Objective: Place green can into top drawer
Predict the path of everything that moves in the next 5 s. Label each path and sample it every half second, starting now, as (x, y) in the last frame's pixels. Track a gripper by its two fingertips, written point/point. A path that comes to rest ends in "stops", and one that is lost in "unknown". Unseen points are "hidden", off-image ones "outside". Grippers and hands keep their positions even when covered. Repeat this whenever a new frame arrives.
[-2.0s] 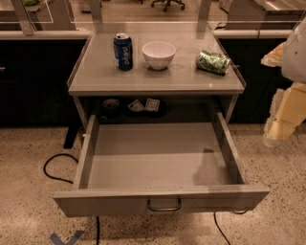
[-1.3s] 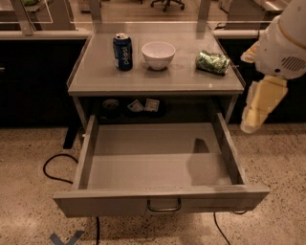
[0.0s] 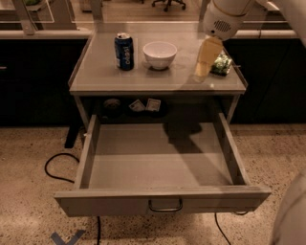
green can: (213, 63) (213, 63) (213, 63) (213, 63) (213, 63) (213, 63) (213, 63) (213, 63) (213, 63) (211, 63) (205, 64)
robot gripper with yellow fingers: (198, 79)/(205, 32) (206, 73)/(212, 28) (211, 71)/(217, 31) (208, 72)/(215, 34) (204, 71)/(213, 34) (204, 69)/(213, 32) (207, 69)/(216, 33) (204, 69)/(215, 34) (199, 80)/(214, 44) (200, 79)/(213, 48) (204, 77)/(212, 58)

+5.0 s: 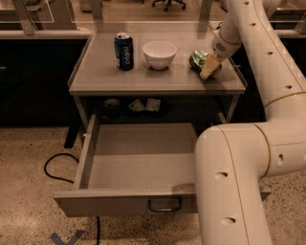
green can: (205, 64) (203, 61) (201, 59) (200, 57) (202, 52) (204, 48) (213, 27) (215, 25) (217, 23) (221, 29) (219, 30)
robot gripper with yellow fingers: (204, 77)/(212, 58) (202, 74)/(211, 56) (201, 70)/(209, 53) (201, 67)/(209, 50) (203, 63)/(211, 46) (205, 60)/(213, 42) (212, 41)/(222, 22) (214, 39)/(224, 20) (215, 38)/(225, 19) (218, 44)/(229, 24) (215, 47)/(229, 25)

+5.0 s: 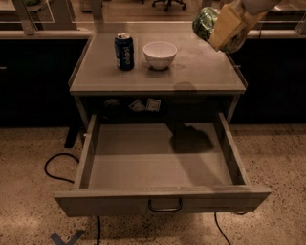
green can: (219, 30) (228, 50) (236, 75) (231, 80) (219, 109) (209, 139) (207, 148) (203, 149) (196, 151) (188, 153) (186, 154)
robot gripper with yellow fingers: (215, 47)/(229, 25) (222, 67)/(238, 45) (229, 92)/(245, 69) (224, 97)/(240, 75) (212, 123)/(229, 105) (201, 151)/(219, 135) (200, 161)/(217, 144) (196, 161)/(213, 145) (189, 161)/(205, 148) (182, 161)/(197, 150) (180, 161)/(195, 151)

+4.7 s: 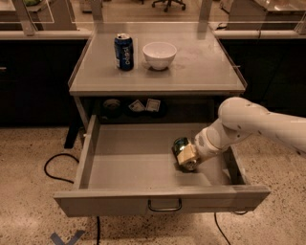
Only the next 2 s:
robot gripper with yellow fingers: (180, 161)/(195, 151) (180, 162)/(195, 151) (180, 162)/(195, 151) (177, 161)/(199, 152) (169, 159)/(208, 155)

